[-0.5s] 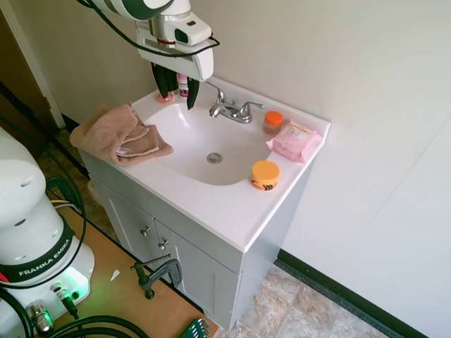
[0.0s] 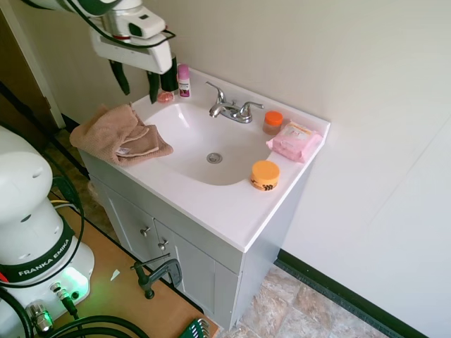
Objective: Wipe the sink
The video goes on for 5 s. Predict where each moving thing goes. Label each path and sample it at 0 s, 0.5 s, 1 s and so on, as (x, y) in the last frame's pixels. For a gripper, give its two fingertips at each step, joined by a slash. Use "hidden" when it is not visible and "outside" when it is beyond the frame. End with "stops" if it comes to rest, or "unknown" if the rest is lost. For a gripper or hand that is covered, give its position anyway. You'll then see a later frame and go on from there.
brown towel: (120, 137) (120, 137) (120, 138) (120, 139) (121, 139) (123, 139) (133, 137) (155, 142) (181, 159) (205, 167) (220, 165)
gripper: (158, 98)/(134, 90) (111, 99)/(86, 95) (119, 122)/(96, 118) (122, 135)/(99, 129) (120, 134)/(101, 130) (115, 133)/(105, 130) (129, 127)/(124, 125) (152, 134)/(148, 131) (178, 158)/(174, 156) (204, 165)/(198, 164) (219, 164)/(214, 164)

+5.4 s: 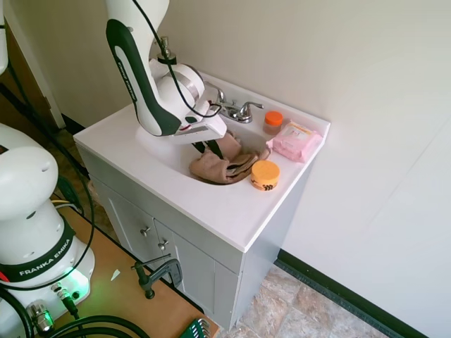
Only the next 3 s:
brown towel: (224, 160) (199, 156) (183, 151) (165, 143) (131, 130) (122, 134) (113, 137)
gripper: (219, 155)/(214, 155) (191, 146)/(187, 145) (175, 140)/(170, 139) (159, 132)/(155, 129) (120, 118)/(114, 115) (97, 112)/(90, 110) (101, 114)/(93, 112)

